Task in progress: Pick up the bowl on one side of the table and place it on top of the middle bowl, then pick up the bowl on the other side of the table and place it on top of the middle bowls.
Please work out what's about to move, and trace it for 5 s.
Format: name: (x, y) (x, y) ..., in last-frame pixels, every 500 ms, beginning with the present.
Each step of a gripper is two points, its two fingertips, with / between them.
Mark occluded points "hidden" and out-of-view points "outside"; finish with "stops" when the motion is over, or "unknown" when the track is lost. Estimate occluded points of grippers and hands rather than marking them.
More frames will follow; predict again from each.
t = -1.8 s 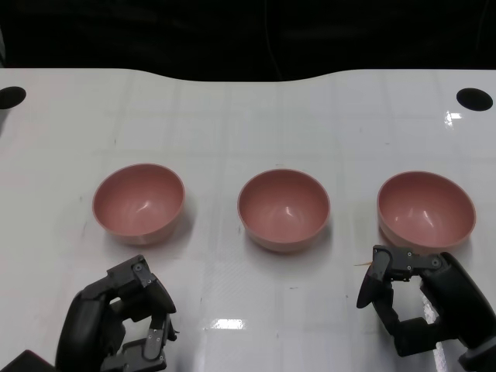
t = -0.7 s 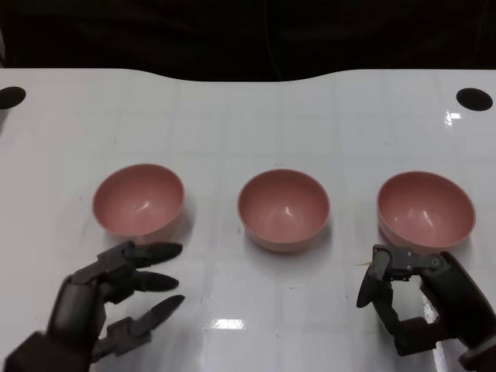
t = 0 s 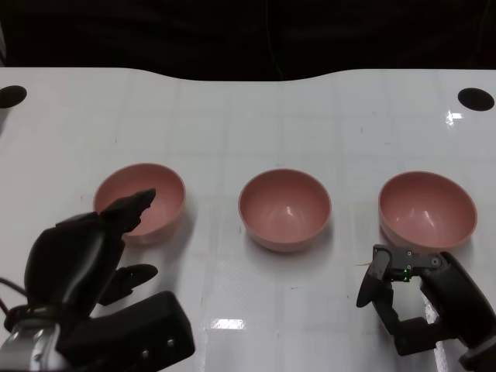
pink bowl: (139, 204) (139, 204) (136, 204) (129, 203) (132, 195) (146, 177) (179, 156) (211, 157) (241, 163) (271, 169) (279, 176)
left gripper: (157, 270)/(155, 190) (153, 254)/(157, 182) (149, 253)/(155, 202) (150, 251)/(157, 210) (155, 241)/(162, 203) (168, 223)/(175, 186) (196, 205)/(204, 166) (222, 206)/(234, 167) (248, 212)/(263, 174) (273, 218)/(292, 181) (282, 225)/(303, 186)
right gripper: (375, 294)/(359, 306) (375, 296)/(359, 309) (373, 297)/(357, 309) (372, 295)/(356, 307) (370, 293)/(354, 305) (369, 292)/(353, 304) (369, 292)/(352, 304) (368, 293)/(351, 305) (367, 294)/(350, 306) stops

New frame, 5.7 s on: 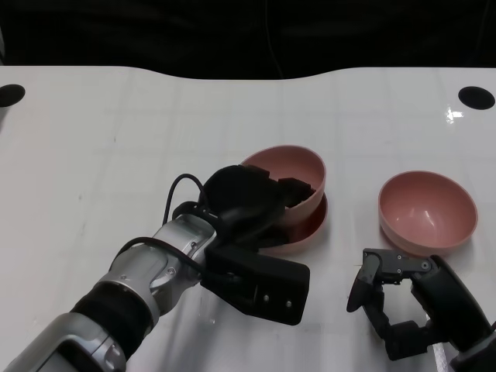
pink bowl: (281, 186) (282, 190) (283, 193) stops
pink bowl: (426, 213) (426, 213) (426, 213) (426, 213) (426, 213) (426, 213) (426, 213) (426, 213) (426, 213) (426, 214) (415, 197)
left gripper: (288, 236)/(313, 192) (282, 246)/(306, 190) (277, 256)/(298, 187) (263, 250)/(278, 177) (211, 267)/(235, 236) (167, 291)/(198, 298) (157, 295)/(178, 306) (158, 296)/(178, 306) (158, 295)/(178, 305) (158, 296)/(179, 306) (162, 299)/(184, 310)
right gripper: (364, 299)/(348, 312) (364, 300)/(348, 313) (364, 302)/(349, 314) (364, 303)/(348, 316) (363, 303)/(347, 315) (362, 296)/(344, 298) (366, 283)/(343, 250) (381, 276)/(357, 212) (393, 272)/(370, 199) (404, 270)/(382, 195) (394, 254)/(378, 196)

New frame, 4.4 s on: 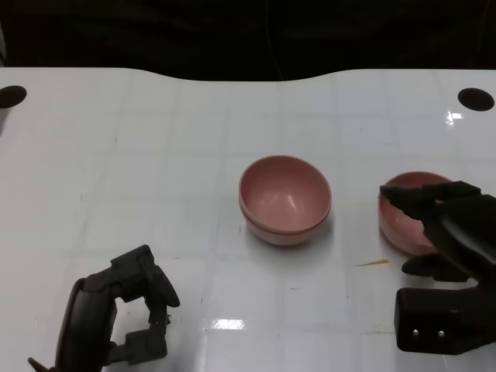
pink bowl: (426, 213) (418, 201) (404, 179) (390, 157) (325, 150) (288, 179) (286, 190) (287, 193) (288, 197) (292, 196) (292, 193)
left gripper: (157, 295)/(178, 305) (161, 299)/(183, 309) (165, 302)/(187, 313) (168, 305)/(191, 317) (171, 306)/(194, 319) stops
right gripper: (402, 268)/(381, 188) (397, 259)/(379, 198) (383, 236)/(372, 192) (370, 213)/(365, 187) (318, 206)/(311, 182) (287, 231)/(278, 207) (283, 239)/(266, 211) (281, 236)/(254, 190) (289, 241)/(259, 187) (295, 273)/(262, 207) (297, 279)/(267, 199)

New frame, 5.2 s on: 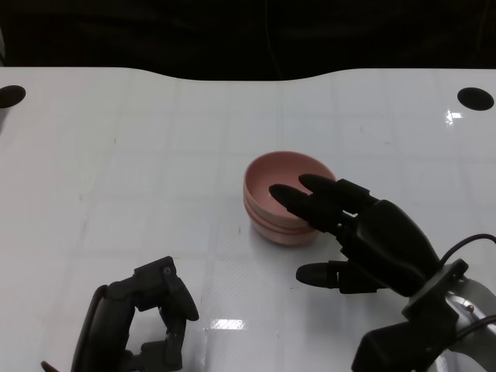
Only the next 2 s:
left gripper: (174, 307)/(197, 319) (177, 308)/(198, 322) (174, 308)/(195, 320) (165, 308)/(184, 318) (158, 312)/(174, 322)
right gripper: (296, 274)/(270, 189) (325, 281)/(305, 212) (357, 284)/(332, 273) (372, 282)/(350, 286) (379, 294)/(369, 307)

